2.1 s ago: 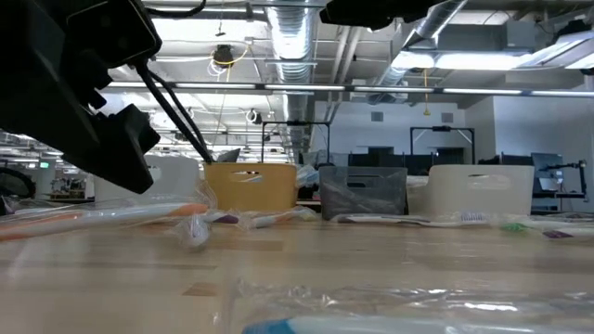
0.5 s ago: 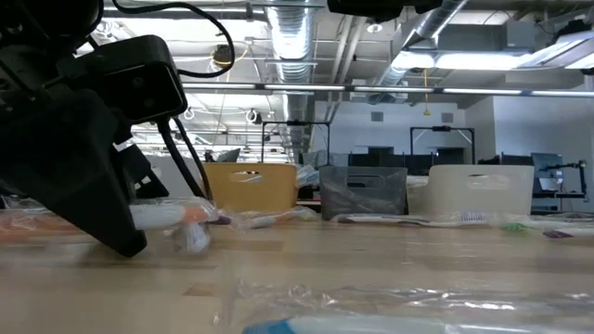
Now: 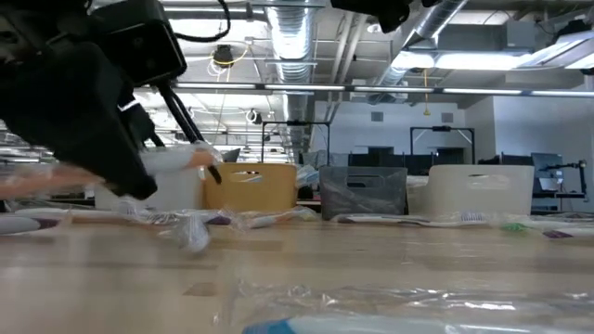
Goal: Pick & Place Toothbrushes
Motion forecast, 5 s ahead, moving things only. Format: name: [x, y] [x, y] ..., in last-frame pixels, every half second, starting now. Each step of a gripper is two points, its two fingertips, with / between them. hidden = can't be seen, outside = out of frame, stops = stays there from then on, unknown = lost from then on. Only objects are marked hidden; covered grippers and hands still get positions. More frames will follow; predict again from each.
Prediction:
orange and white wrapped toothbrush: [104, 173] hidden hidden hidden hidden [148, 5] [151, 6] [182, 14] [296, 41] [371, 75] [421, 113]
robot's left gripper: [149, 189]/[146, 187] outside outside outside outside outside outside outside outside outside [214, 19]/outside
robot's right gripper: outside/[333, 1] outside outside outside outside outside outside outside [253, 16]/[254, 17] [418, 75]/[419, 75] [449, 123]/[449, 123]

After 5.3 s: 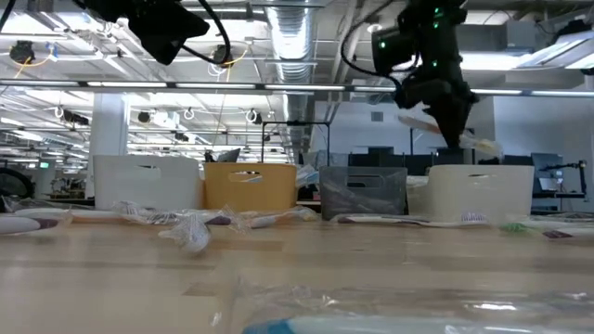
orange and white wrapped toothbrush: [450, 135] [455, 155] [467, 166] [462, 175] hidden hidden hidden hidden hidden hidden hidden
robot's left gripper: [206, 29]/outside [204, 30]/[185, 1] [204, 29]/[186, 1] [204, 29]/[187, 2] [207, 29]/[189, 6] [218, 38]/[204, 18] [218, 39]/[203, 19] [215, 49]/[201, 30] stops
robot's right gripper: [454, 148]/[454, 148] [461, 167]/[462, 167] [490, 177]/[491, 176] [482, 184]/[483, 183] [481, 203]/[483, 202] [481, 192]/[485, 190] [469, 177]/[473, 175] [450, 108]/[454, 110] [500, 43]/[497, 51] [563, 48]/[554, 55] outside/[590, 87]

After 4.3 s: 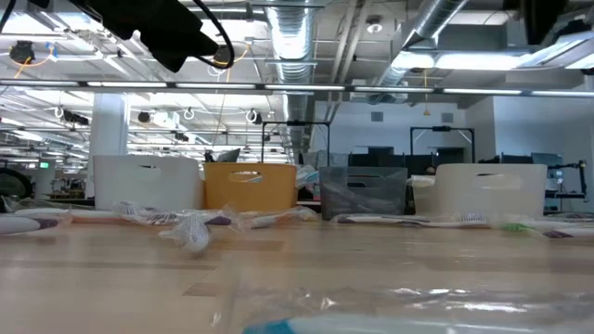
robot's left gripper: [214, 49]/[200, 31] [215, 49]/[200, 31] [217, 49]/[202, 32] [218, 49]/[203, 33] [222, 53]/[209, 38] [222, 53]/[209, 38] [222, 53]/[209, 38] [222, 53]/[209, 38] [222, 53]/[209, 38] [226, 54]/[214, 41] [227, 51]/[216, 38]
robot's right gripper: [539, 36]/[533, 45] outside/[584, 85] [581, 57]/[568, 59] [590, 93]/[584, 99] outside outside outside outside outside outside outside

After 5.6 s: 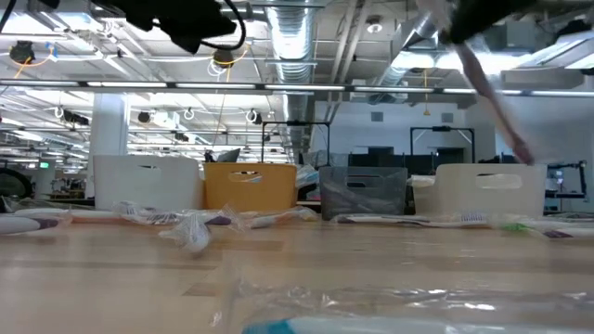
purple and white wrapped toothbrush: [479, 79] [428, 58] [377, 38] [361, 48] [360, 72] [361, 97] [358, 131] [356, 161] [361, 175] [366, 189] [366, 189]
robot's left gripper: [233, 28]/[219, 13] [233, 14]/outside [228, 26]/[212, 12] stops
robot's right gripper: [449, 43]/[449, 43] outside outside [338, 18]/[338, 18] [347, 67]/[347, 67] [349, 84]/[349, 84] [336, 123]/[336, 124] [340, 155]/[340, 155] [343, 174]/[346, 175] [345, 145]/[350, 147] [373, 75]/[375, 81]

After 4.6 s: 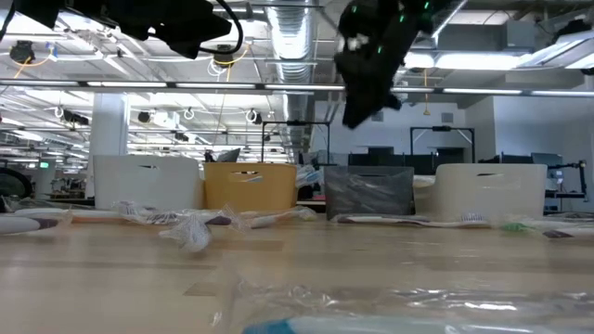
robot's right gripper: [344, 127]/[349, 130] [392, 72]/[393, 78] [470, 41]/[460, 52] [577, 100]/[558, 108] outside/[577, 161] outside/[581, 199] outside/[582, 220] outside/[584, 230] outside/[589, 252] outside [589, 236]/[587, 236]

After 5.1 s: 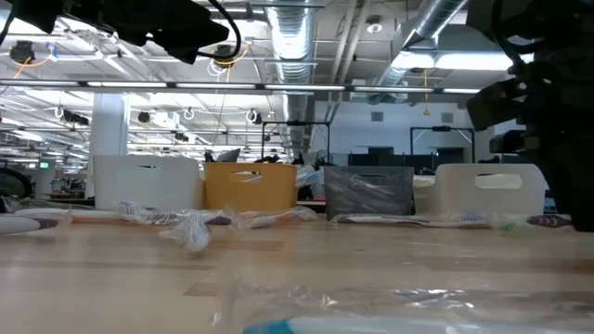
purple and white wrapped toothbrush: [568, 222] [568, 221] [562, 197] [519, 150] [446, 132] [396, 123] [370, 135] [358, 160] [366, 181] stops
robot's right gripper: [584, 232]/[583, 232] [586, 230]/[584, 229] [572, 212]/[570, 212] [482, 139]/[481, 140] [405, 125]/[404, 125] [353, 104]/[353, 104] [332, 105]/[332, 106] [328, 147]/[328, 147] [335, 169]/[336, 170] [333, 169]/[339, 170] [340, 157]/[346, 158]

